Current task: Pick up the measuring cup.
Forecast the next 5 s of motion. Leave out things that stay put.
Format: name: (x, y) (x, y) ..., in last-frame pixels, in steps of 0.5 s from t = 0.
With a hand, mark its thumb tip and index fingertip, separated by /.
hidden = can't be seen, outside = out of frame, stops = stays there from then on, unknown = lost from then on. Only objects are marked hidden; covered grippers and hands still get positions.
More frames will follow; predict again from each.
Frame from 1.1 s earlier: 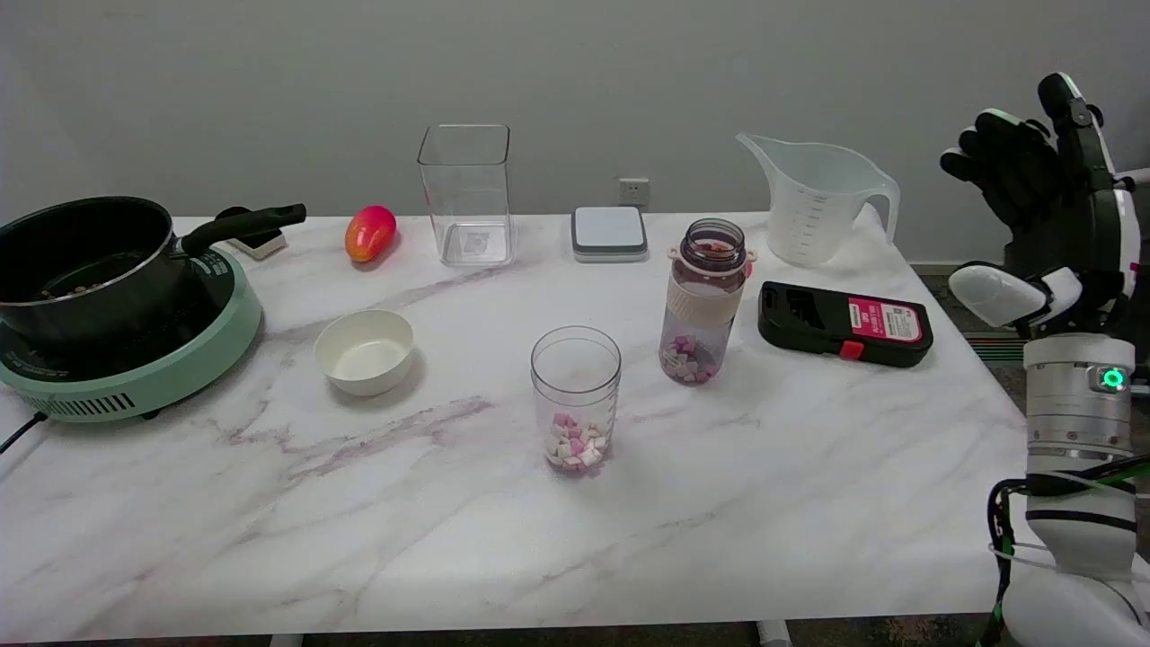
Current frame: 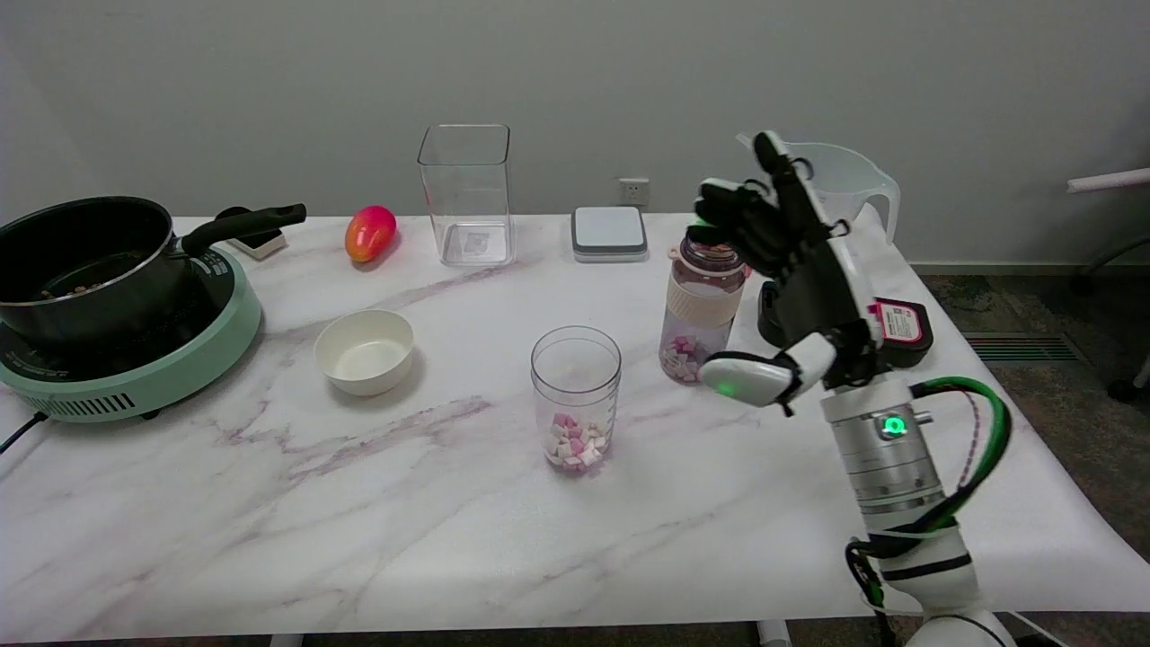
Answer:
right robot hand: (701, 370)/(760, 135) (627, 377)/(668, 163) (568, 386)/(594, 188) (567, 402)/(588, 200) (567, 417)/(583, 213) (567, 433)/(579, 227) (573, 453)/(582, 249) (573, 471)/(580, 272) (571, 477)/(580, 289) (560, 473)/(576, 294) (550, 469)/(571, 300)

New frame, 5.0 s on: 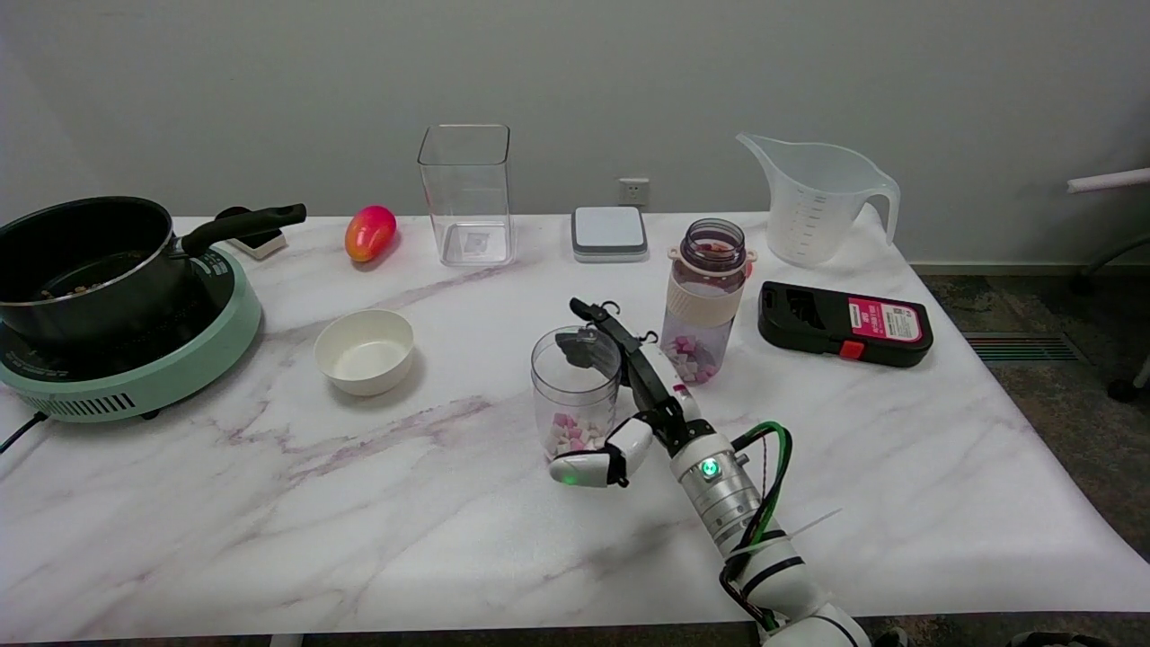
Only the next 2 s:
clear cup with pink and white candies: (577, 399) (577, 399) (582, 395) (589, 392) (596, 386)
right robot hand: (550, 469)/(571, 300) (540, 437)/(557, 325) (544, 429)/(559, 336) (550, 422)/(567, 339) (556, 410)/(573, 332)

